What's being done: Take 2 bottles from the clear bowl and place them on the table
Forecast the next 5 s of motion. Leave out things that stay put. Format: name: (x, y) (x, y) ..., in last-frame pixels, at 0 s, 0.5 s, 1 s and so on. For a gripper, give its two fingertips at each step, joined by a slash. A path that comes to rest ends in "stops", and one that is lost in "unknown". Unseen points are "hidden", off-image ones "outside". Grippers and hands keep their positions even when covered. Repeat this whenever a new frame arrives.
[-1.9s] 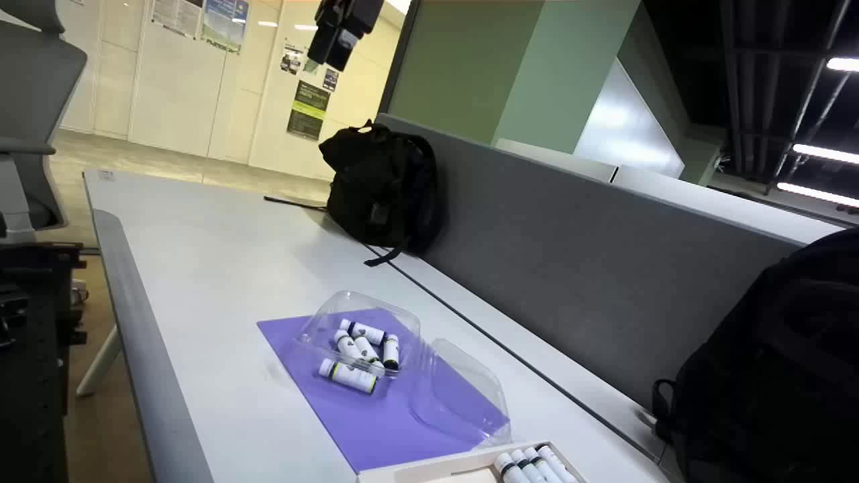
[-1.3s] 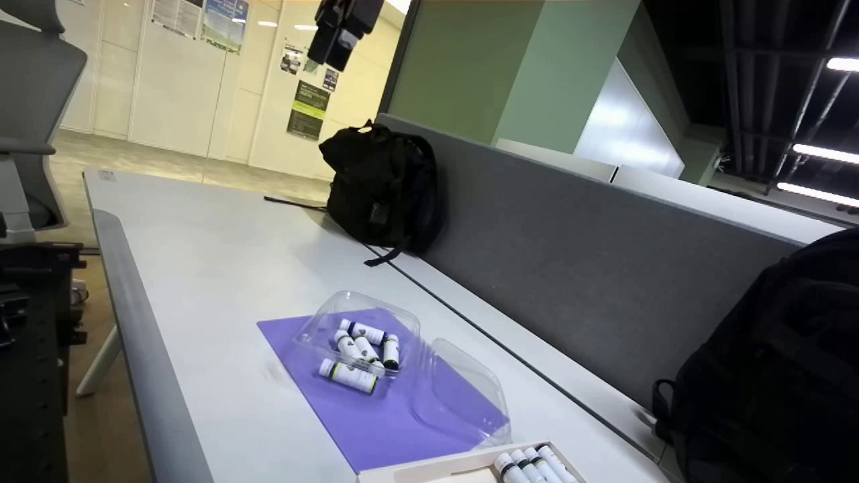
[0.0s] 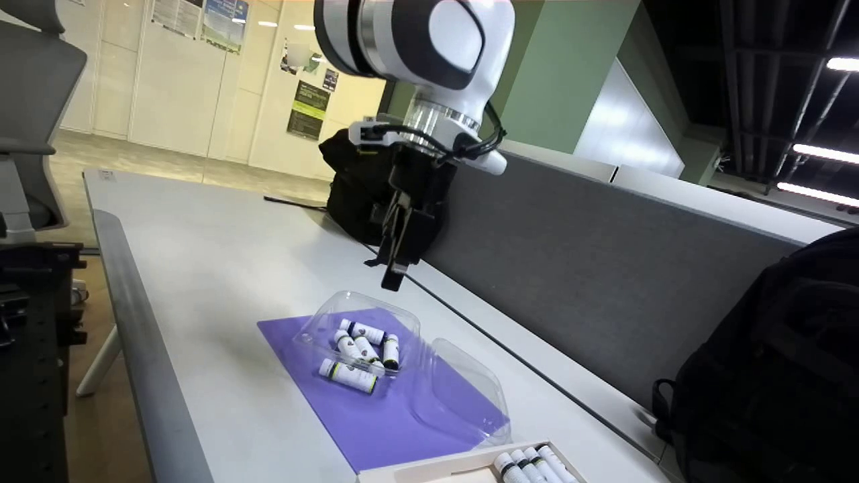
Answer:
gripper: (391, 288)/(384, 264) (373, 321)/(384, 295) (366, 335)/(392, 311) (368, 334)/(394, 310) (356, 330)/(397, 313) (345, 347)/(394, 339) (341, 356)/(391, 353) (339, 351)/(388, 349) (337, 351)/(386, 347) (322, 353)/(370, 349) (322, 358)/(357, 354)

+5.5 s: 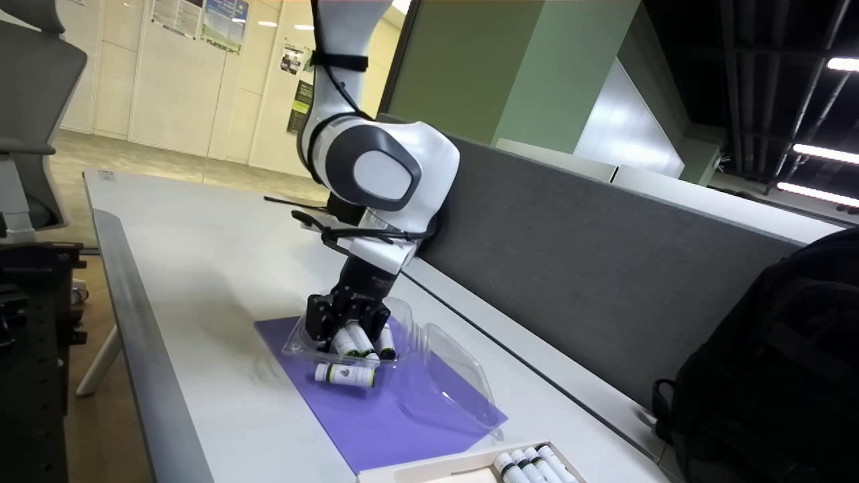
white bottle with green trim: (342, 341) (353, 327) (363, 313) (401, 295) (469, 327) (504, 364) (513, 388) (523, 412) (587, 408) (651, 403) (651, 404)
white bottle with green trim: (362, 342) (372, 326) (381, 311) (421, 293) (493, 326) (531, 362) (541, 385) (551, 408) (617, 407) (683, 406) (682, 407)
gripper: (320, 359)/(334, 358) (332, 357)/(332, 357) (342, 342)/(342, 342) (383, 306)/(383, 306) (454, 340)/(454, 340) (487, 413)/(487, 413) (483, 416)/(483, 416) (493, 425)/(493, 425) (582, 417)/(582, 417) (610, 416)/(610, 416) (609, 417)/(609, 417)

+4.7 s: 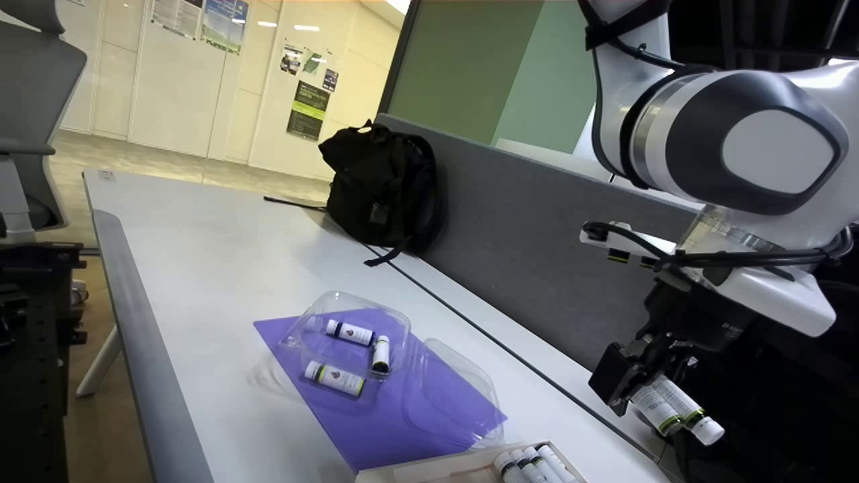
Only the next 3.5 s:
white bottle with green trim: (652, 405) (646, 401) (623, 384) (588, 369) (566, 386) (559, 401) (549, 409) (533, 415)
white bottle with green trim: (685, 408) (677, 403) (648, 385) (606, 368) (583, 385) (573, 401) (565, 413) (554, 425)
gripper: (610, 417)/(610, 417) (609, 417)/(609, 417) (587, 393)/(587, 393) (558, 376)/(558, 376) (538, 400)/(538, 400) (528, 409)/(528, 409) (523, 416)/(530, 416) (522, 407)/(543, 410)

